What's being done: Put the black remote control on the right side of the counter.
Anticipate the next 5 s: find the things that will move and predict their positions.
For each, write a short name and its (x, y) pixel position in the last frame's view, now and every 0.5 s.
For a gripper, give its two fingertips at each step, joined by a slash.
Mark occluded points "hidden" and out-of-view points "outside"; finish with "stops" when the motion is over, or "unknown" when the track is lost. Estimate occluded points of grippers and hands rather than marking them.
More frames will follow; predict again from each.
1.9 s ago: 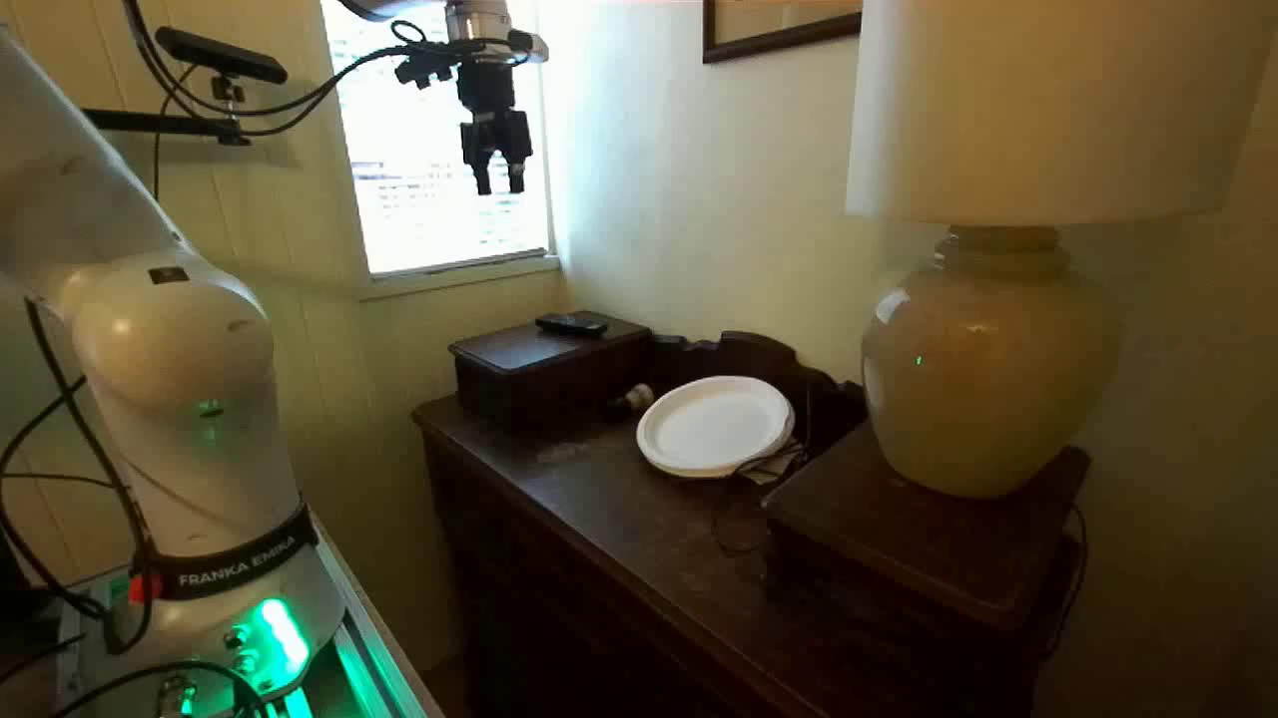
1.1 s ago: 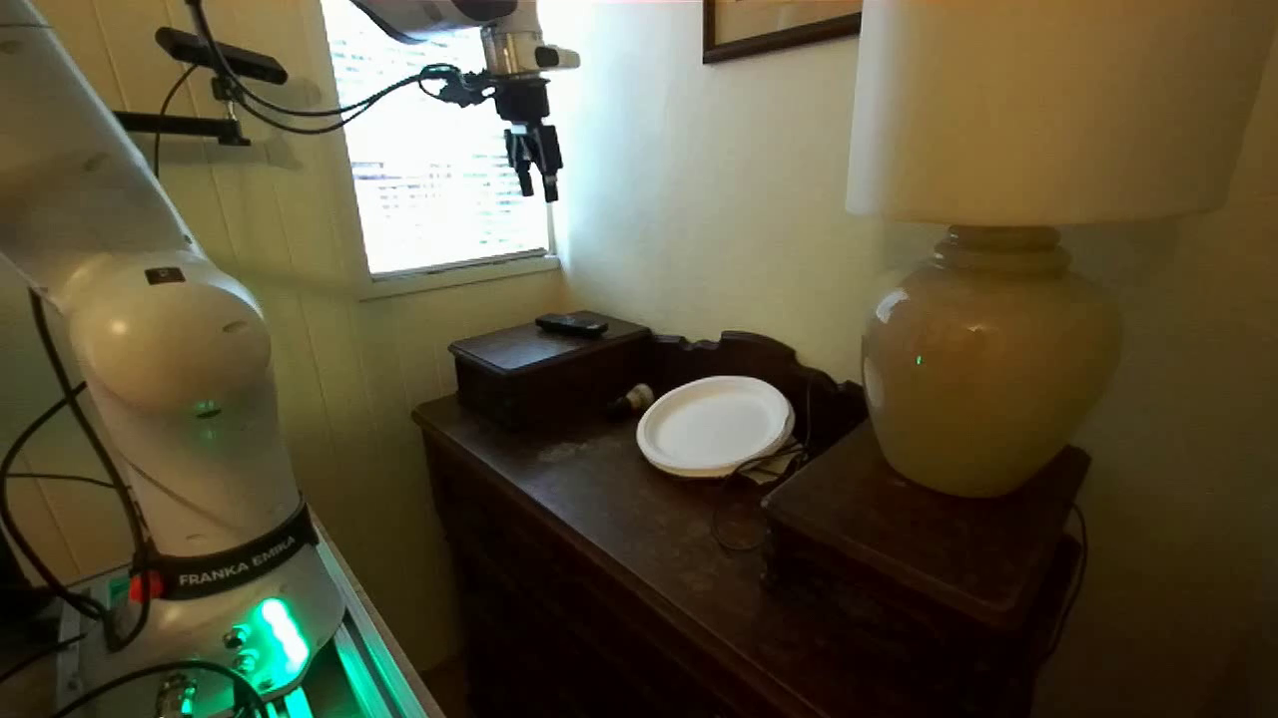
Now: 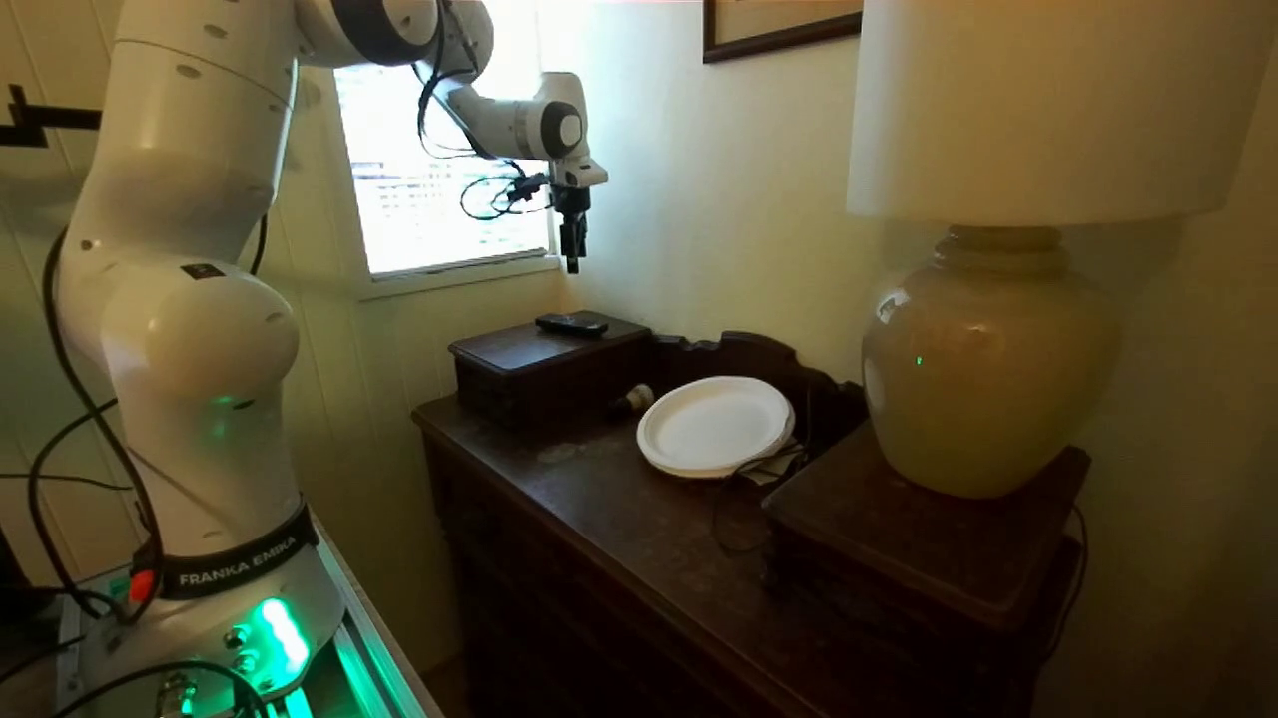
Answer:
black remote control: (571, 325) (571, 325) (571, 325) (571, 325) (571, 325) (571, 325) (563, 315) (555, 305) (552, 305) (561, 329) (561, 329)
gripper: (576, 272)/(583, 257) (575, 279)/(585, 264) (576, 305)/(590, 291) (572, 315)/(590, 304) (571, 319)/(590, 309) (572, 327)/(591, 318) (574, 331)/(588, 325) (560, 316)/(573, 308) (553, 306)/(569, 294) stops

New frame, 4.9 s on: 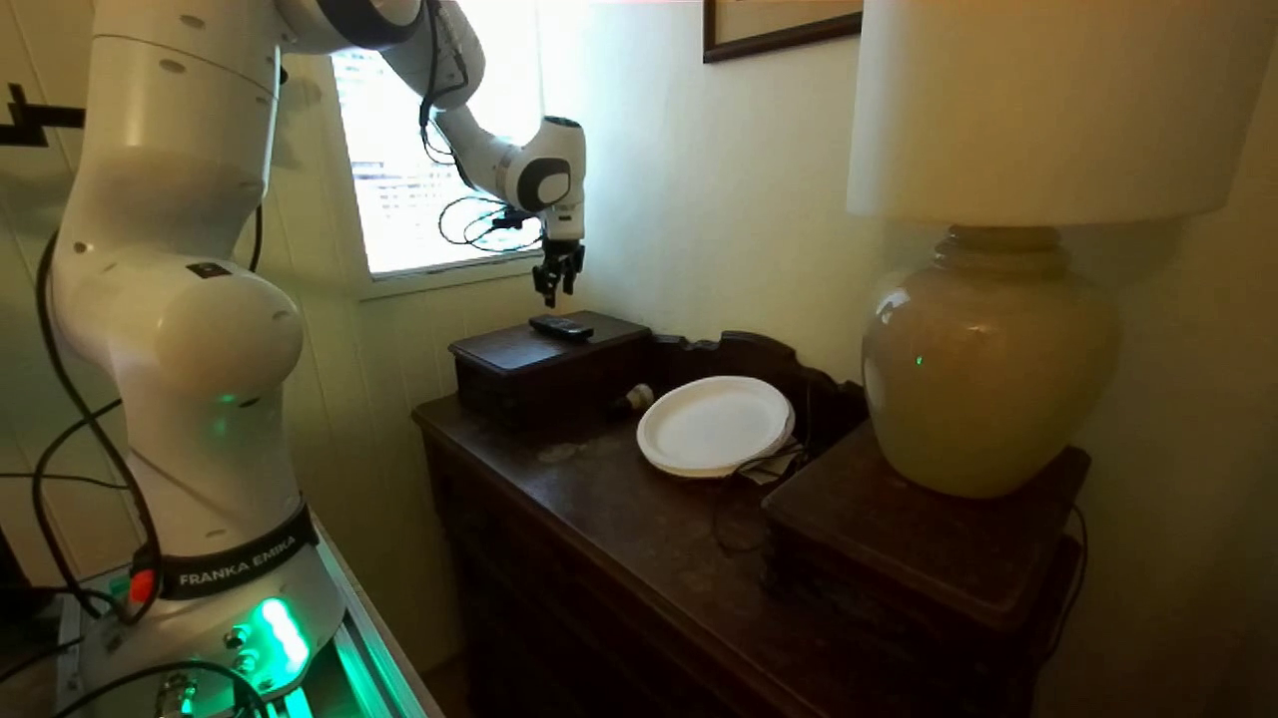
black remote control: (561, 329) (561, 329) (561, 329) (561, 329) (560, 329) (559, 329) (561, 334) (564, 339) (567, 347) (570, 355) (578, 372)
gripper: (552, 305)/(569, 293) (553, 308)/(580, 292) (564, 328)/(594, 314) (555, 332)/(587, 320) (562, 339)/(586, 331) (561, 338)/(580, 330) (548, 338)/(569, 329) (557, 361)/(584, 349) (555, 386)/(587, 374) (558, 382)/(589, 371) (570, 389)/(601, 379)

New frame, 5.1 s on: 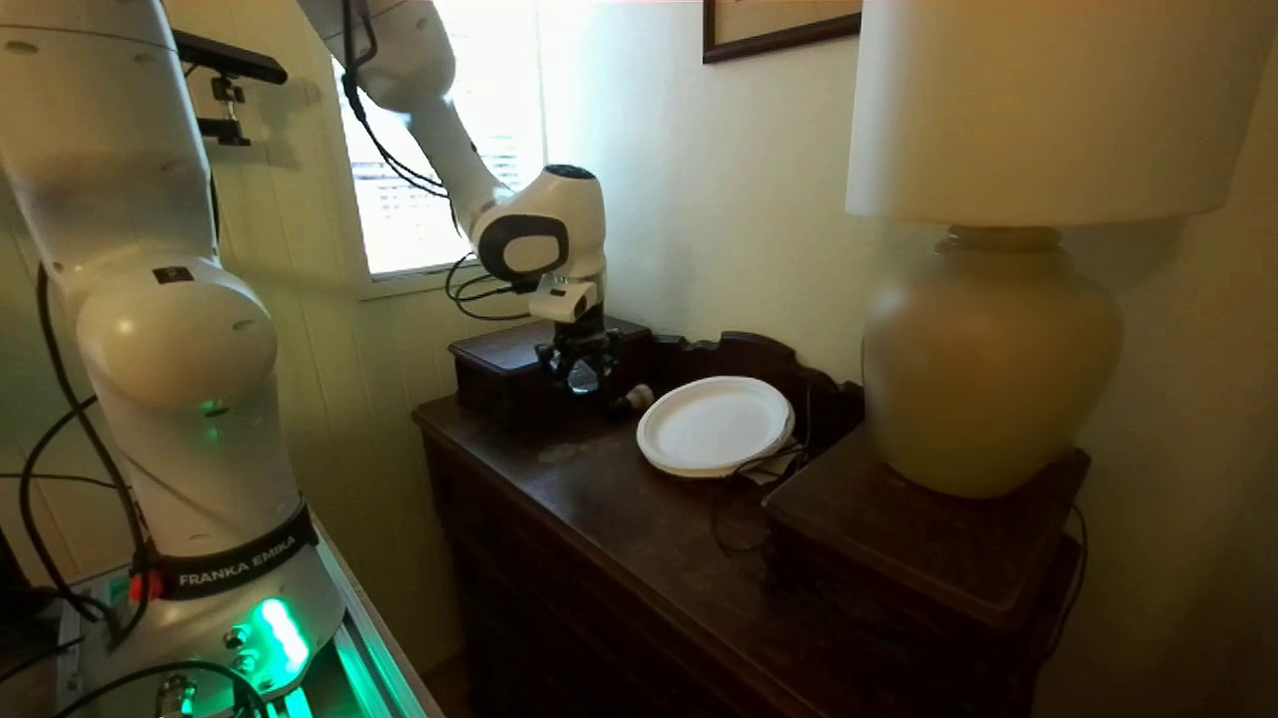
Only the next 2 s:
black remote control: (579, 375) (585, 433) stops
gripper: (569, 395)/(600, 387) (575, 453)/(605, 446) (577, 454)/(611, 445) (563, 441)/(607, 429) (555, 397)/(600, 380)

